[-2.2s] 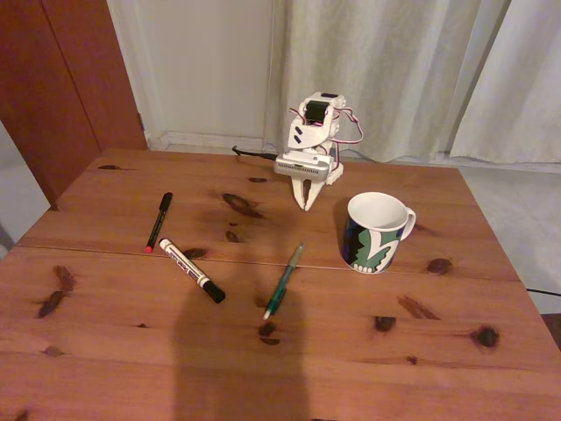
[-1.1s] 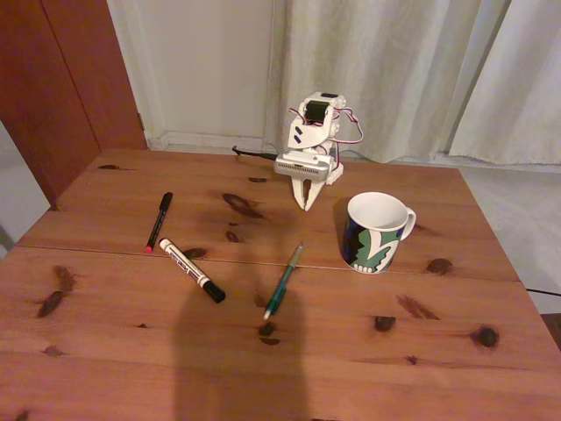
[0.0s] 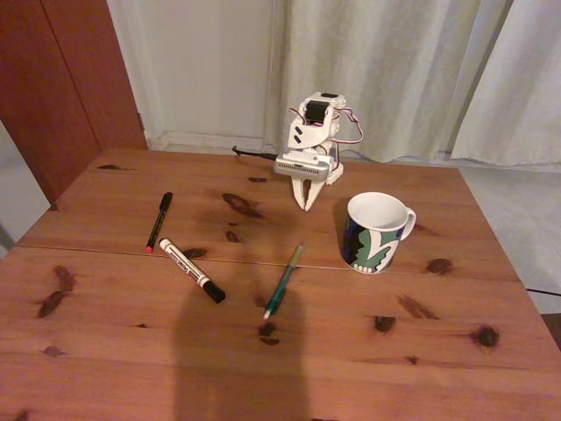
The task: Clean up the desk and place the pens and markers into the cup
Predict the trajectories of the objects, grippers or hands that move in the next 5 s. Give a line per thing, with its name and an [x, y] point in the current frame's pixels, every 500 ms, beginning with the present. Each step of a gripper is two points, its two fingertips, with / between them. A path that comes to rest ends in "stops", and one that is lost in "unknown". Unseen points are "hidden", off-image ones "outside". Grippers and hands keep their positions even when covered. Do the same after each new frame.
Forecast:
gripper: [304, 209]/[304, 209] [304, 209]/[304, 209] [302, 211]/[302, 211] [305, 203]/[305, 203] [298, 227]/[298, 227] [291, 254]/[291, 254] [293, 259]/[290, 258] [301, 261]/[290, 257] [304, 261]/[293, 258] [300, 271]/[291, 268] [300, 270]/[297, 269]

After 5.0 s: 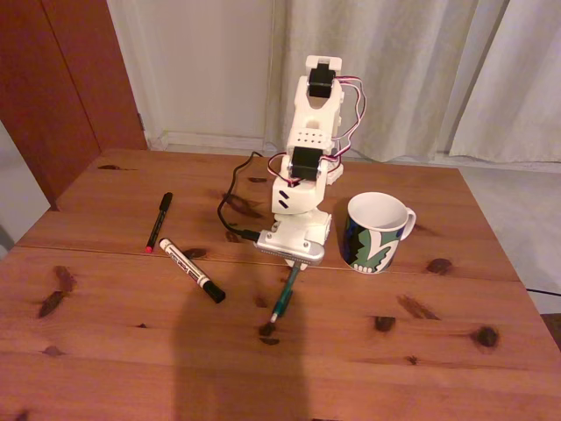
green mechanical pencil: [288, 283] [287, 248] [323, 187] [341, 191] [360, 196] [376, 200] [377, 201] [374, 194] [365, 198] [360, 207] [358, 216]
gripper: [300, 270]/[297, 269] [301, 244]/[298, 244] [338, 196]/[334, 196] [354, 202]/[350, 203] [391, 200]/[386, 201] [386, 204]/[382, 205] [389, 209]/[384, 210] [387, 201]/[383, 202] [379, 198]/[375, 199] [373, 207]/[370, 207] [373, 208]/[362, 210]

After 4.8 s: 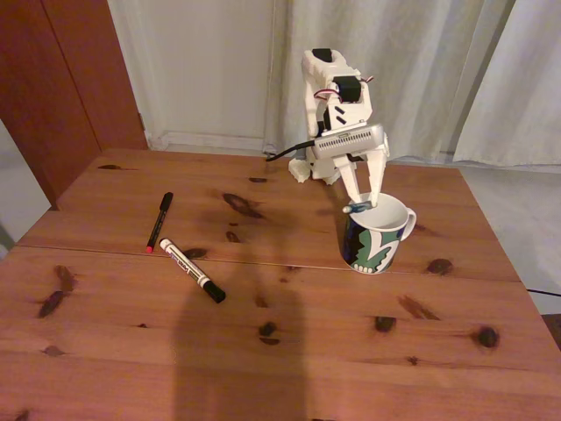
green mechanical pencil: [360, 207] [354, 235] [350, 276] stops
gripper: [373, 207]/[369, 207] [373, 208]/[360, 210] [370, 208]/[357, 210] [335, 226]/[334, 226] [319, 236]/[319, 236] [292, 234]/[292, 234] [216, 222]/[216, 222] [163, 229]/[163, 228] [155, 227]/[155, 227] [154, 223]/[154, 223] [153, 217]/[153, 217]

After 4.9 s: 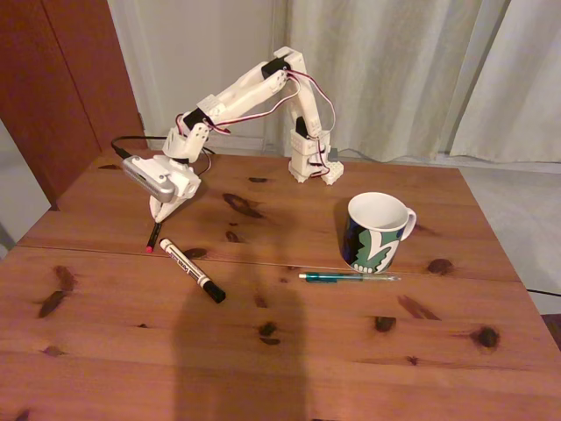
gripper: [154, 219]/[154, 219] [153, 218]/[148, 214] [152, 216]/[145, 210] [156, 219]/[149, 213] [159, 225]/[152, 219] [159, 224]/[151, 218] [168, 214]/[159, 209] [171, 215]/[162, 210] [167, 223]/[158, 219] [166, 221]/[158, 216] [162, 218]/[160, 217]

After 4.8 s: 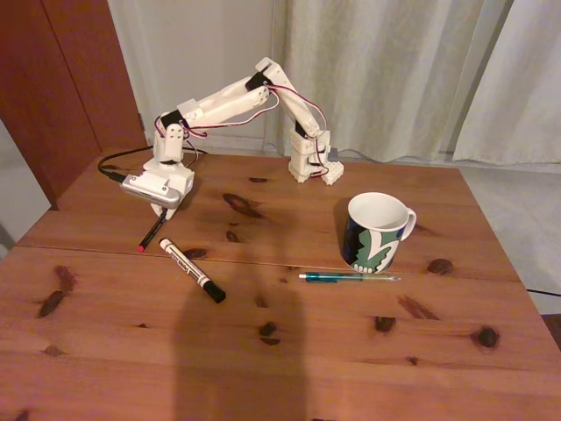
black pen with red end: [159, 223] [157, 226] [193, 222] [224, 208] [250, 202] [284, 186] [321, 170] [356, 167] [355, 195] [347, 202] [358, 202]
gripper: [165, 218]/[163, 217] [163, 226]/[161, 224] [200, 225]/[198, 224] [234, 208]/[232, 207] [261, 205]/[258, 205] [299, 196]/[295, 196] [331, 173]/[327, 175] [371, 165]/[367, 167] [364, 196]/[361, 197] [355, 202]/[352, 203] [365, 202]/[361, 203]

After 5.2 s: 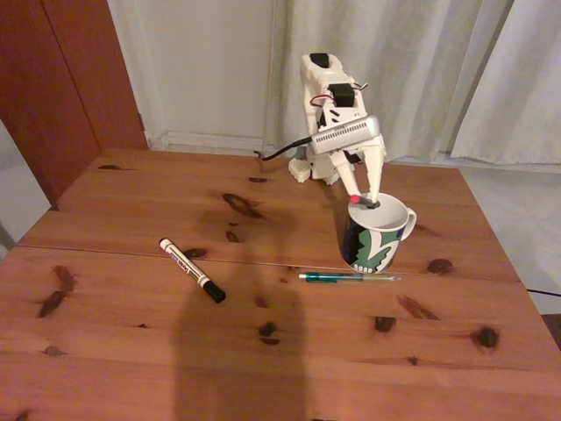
black pen with red end: [366, 202] [372, 206] [374, 225] [374, 229] [373, 233] stops
gripper: [373, 201]/[370, 202] [379, 200]/[376, 201] [380, 201]/[371, 203] [366, 183]/[358, 186] [320, 224]/[320, 224] [307, 223]/[307, 223] [310, 231]/[310, 230] [309, 230]/[309, 230] [313, 233]/[313, 233] [317, 234]/[317, 234] [325, 255]/[325, 255]

